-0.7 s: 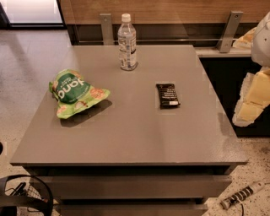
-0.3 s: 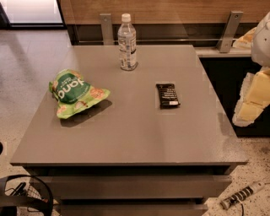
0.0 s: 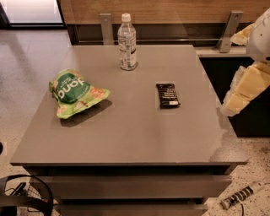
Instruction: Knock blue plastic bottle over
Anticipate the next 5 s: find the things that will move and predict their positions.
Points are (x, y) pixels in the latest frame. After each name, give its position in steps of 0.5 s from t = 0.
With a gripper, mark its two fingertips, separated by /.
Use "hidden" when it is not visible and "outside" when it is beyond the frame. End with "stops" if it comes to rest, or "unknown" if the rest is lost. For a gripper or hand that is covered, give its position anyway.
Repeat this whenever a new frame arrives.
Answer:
robot gripper: (225, 112)/(232, 39) (195, 85)/(218, 34) (175, 59)/(207, 21) (165, 43)/(200, 10) (155, 42)/(189, 14) (142, 43)/(173, 19) (129, 45)/(159, 22) (121, 47)/(145, 27) (120, 45)/(135, 31) (119, 44)/(127, 35) (117, 43)/(125, 35)

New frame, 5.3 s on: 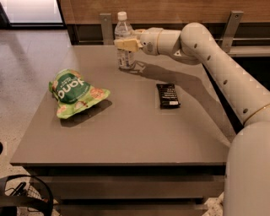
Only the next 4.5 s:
clear plastic water bottle: (124, 42) (135, 35) (142, 31) (148, 30) (151, 33) (149, 42) (144, 51) (137, 59) (132, 65) (132, 65)
robot gripper: (116, 43)/(124, 34) (125, 36)/(132, 27) (131, 34)/(137, 24) (137, 34)/(141, 24) (140, 39)/(144, 29) (139, 47)/(143, 37) (134, 56)/(139, 45) (128, 64)/(133, 54) (122, 70)/(127, 60) (121, 70)/(127, 60)

